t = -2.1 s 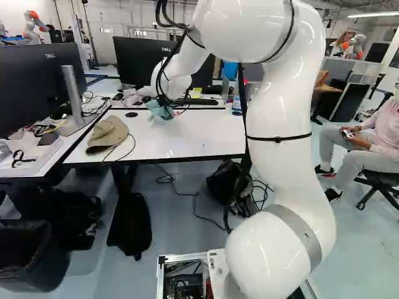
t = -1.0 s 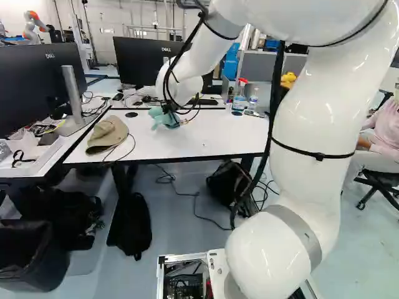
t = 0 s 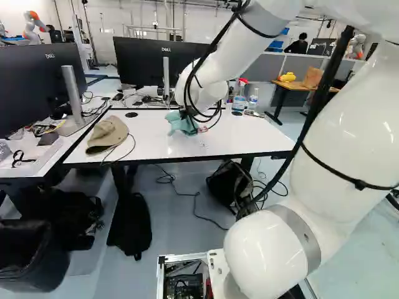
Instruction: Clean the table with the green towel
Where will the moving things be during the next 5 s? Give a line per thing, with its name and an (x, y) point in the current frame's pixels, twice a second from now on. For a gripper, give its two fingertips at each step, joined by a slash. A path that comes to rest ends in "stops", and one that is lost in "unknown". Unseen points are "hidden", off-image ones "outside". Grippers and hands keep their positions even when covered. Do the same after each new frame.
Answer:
green towel: (181, 123) (189, 125) (197, 127) (202, 131) (203, 141) (203, 147) (204, 149) (205, 148) (206, 147) (209, 144) (213, 139)
robot's right gripper: (183, 119)/(186, 119) (193, 121)/(196, 120) (202, 122)/(205, 122) (202, 127)/(205, 127) (203, 137)/(206, 137) (203, 146)/(206, 146) (203, 146)/(206, 146) (203, 148)/(206, 148) (205, 147)/(208, 147) (211, 142)/(214, 142) (214, 137)/(217, 138)

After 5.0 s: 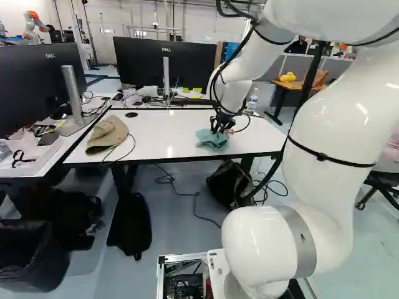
green towel: (213, 139) (206, 137) (198, 138) (200, 142) (201, 145) (204, 147) (206, 142) (202, 139) (198, 139) (196, 141) (195, 142)
robot's right gripper: (214, 137)/(217, 138) (206, 136)/(209, 136) (197, 137)/(200, 137) (192, 142)/(196, 142) (197, 147)/(200, 147) (206, 146)/(209, 146) (208, 140)/(211, 141) (202, 137)/(205, 137) (196, 140)/(199, 140) (196, 146)/(199, 146) (196, 142)/(199, 142)

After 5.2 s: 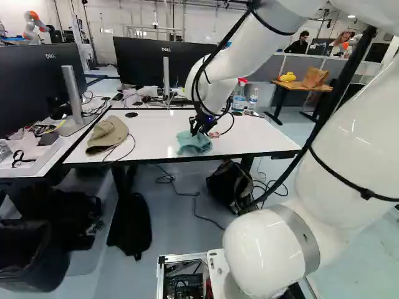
green towel: (194, 143) (184, 138) (176, 138) (175, 137) (182, 135) (189, 133) (196, 133) (199, 136) (199, 140) (198, 142) (198, 145)
robot's right gripper: (193, 138)/(196, 138) (184, 134)/(187, 134) (174, 134)/(177, 133) (171, 133)/(175, 133) (178, 128)/(181, 128) (189, 129)/(192, 129) (198, 128)/(202, 128) (198, 132)/(201, 132) (198, 137)/(201, 138) (198, 140)/(201, 140) (199, 144)/(202, 144)

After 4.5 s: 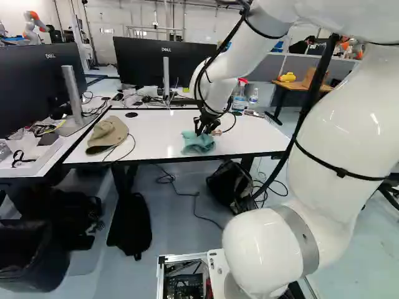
green towel: (198, 142) (198, 145) (201, 146) (209, 144) (212, 140) (209, 138) (203, 138) (198, 139) (197, 142) (200, 147) (207, 143)
robot's right gripper: (198, 140)/(201, 140) (199, 144)/(202, 144) (202, 146)/(205, 146) (211, 144)/(214, 144) (214, 139)/(217, 139) (210, 134)/(213, 134) (202, 134)/(205, 134) (196, 137)/(199, 137) (195, 143)/(198, 143) (201, 146)/(204, 146) (209, 143)/(212, 143)

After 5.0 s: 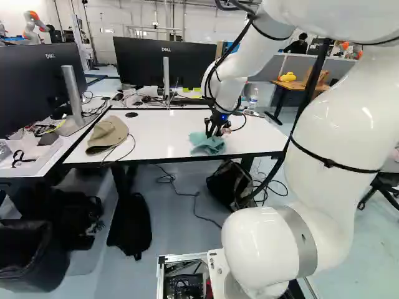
green towel: (207, 143) (208, 138) (202, 136) (196, 136) (192, 140) (194, 145) (203, 144) (207, 141) (206, 135) (204, 128) (195, 126)
robot's right gripper: (209, 143)/(212, 143) (210, 137)/(213, 138) (204, 134)/(207, 134) (195, 135)/(198, 135) (192, 139)/(195, 139) (195, 144)/(198, 144) (204, 144)/(207, 144) (209, 140)/(212, 140) (209, 134)/(212, 135) (203, 125)/(206, 125) (194, 123)/(197, 124)

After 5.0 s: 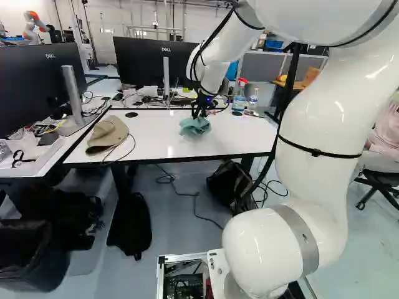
green towel: (195, 126) (186, 127) (178, 130) (176, 131) (178, 124) (182, 119) (187, 122) (187, 128) (186, 133) (191, 136) (197, 138)
robot's right gripper: (194, 123)/(197, 124) (185, 124)/(188, 124) (177, 127)/(180, 127) (176, 128)/(179, 128) (178, 120)/(181, 120) (182, 117)/(185, 117) (187, 120)/(190, 120) (187, 126)/(190, 127) (187, 133)/(190, 133) (188, 137)/(191, 137) (195, 142)/(198, 142)

